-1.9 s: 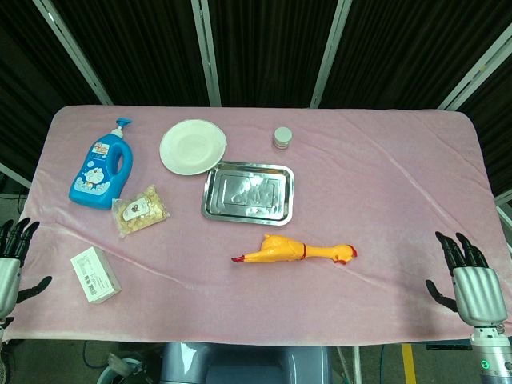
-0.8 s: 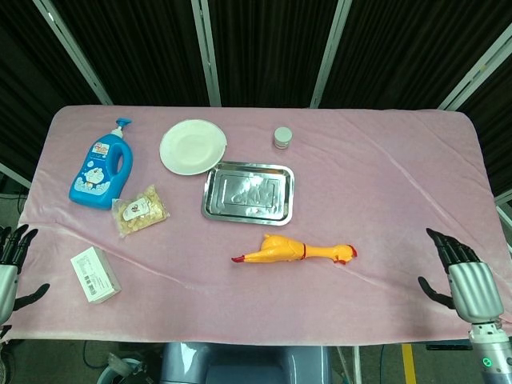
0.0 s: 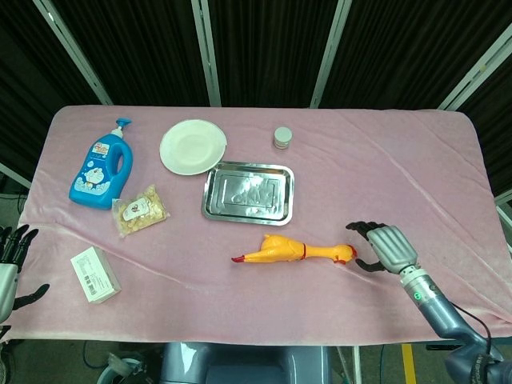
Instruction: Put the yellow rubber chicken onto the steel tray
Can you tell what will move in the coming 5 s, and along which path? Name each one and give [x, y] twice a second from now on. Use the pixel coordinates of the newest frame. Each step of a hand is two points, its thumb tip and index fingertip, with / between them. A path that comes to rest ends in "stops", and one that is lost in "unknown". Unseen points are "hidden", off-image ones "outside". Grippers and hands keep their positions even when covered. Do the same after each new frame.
yellow rubber chicken: [293, 251] [293, 251] [293, 251] [293, 252] [294, 253] [291, 253] [284, 251] [267, 251] [259, 253] stops
left hand: [49, 285]/[38, 230] [49, 285]/[39, 230] [50, 286]/[39, 231] [48, 288]/[37, 234] [52, 288]/[42, 234] [81, 276]/[76, 223] [130, 261]/[134, 210] [196, 269]/[211, 219] [235, 269]/[253, 221] [236, 259]/[246, 230] [238, 257]/[247, 229]
right hand: [356, 260]/[346, 227] [338, 261]/[328, 232] [324, 260]/[314, 238] [316, 260]/[312, 244] [316, 261]/[315, 248] [315, 262]/[315, 249] [310, 262]/[311, 249] [294, 262]/[296, 247] [287, 265]/[289, 250] stops

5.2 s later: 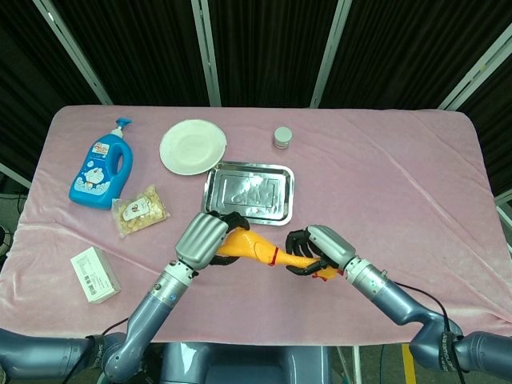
yellow rubber chicken: [261, 251] [261, 252] [262, 251] [259, 253] [260, 252] [262, 251] [261, 252] [259, 253] [262, 252] [274, 246] [279, 232]
left hand: [238, 256]/[248, 229] [238, 258]/[248, 224] [236, 261]/[250, 214] [240, 259]/[249, 231] [239, 258]/[248, 232] [241, 260]/[249, 215] [241, 261]/[248, 222] [242, 259]/[248, 233] [242, 257]/[249, 222] [233, 260]/[239, 206] [209, 261]/[210, 195]
right hand: [286, 266]/[289, 253] [288, 265]/[289, 251] [289, 265]/[290, 250] [285, 267]/[287, 253] [286, 267]/[288, 253] [288, 265]/[291, 250] [286, 267]/[289, 252] [284, 269]/[287, 254] [286, 268]/[289, 254] [297, 262]/[301, 249] [301, 247]/[306, 234]

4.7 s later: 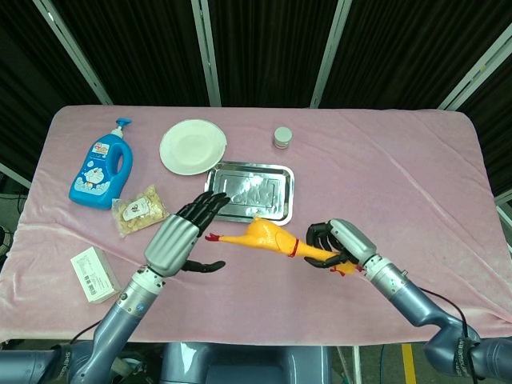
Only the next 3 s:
yellow rubber chicken: [282, 242] [276, 222] [256, 195] [254, 185] [259, 190] [262, 191] [263, 190]
left hand: [225, 263]/[230, 199] [194, 258]/[193, 192] [173, 254]/[166, 189] [170, 251]/[163, 187] [170, 248]/[161, 184] [158, 241]/[147, 178] [123, 238]/[106, 178]
right hand: [305, 258]/[310, 245] [298, 238]/[303, 224] [278, 210]/[282, 198] [273, 198]/[278, 187] [275, 204]/[275, 180] [282, 199]/[282, 169] [328, 196]/[330, 161]

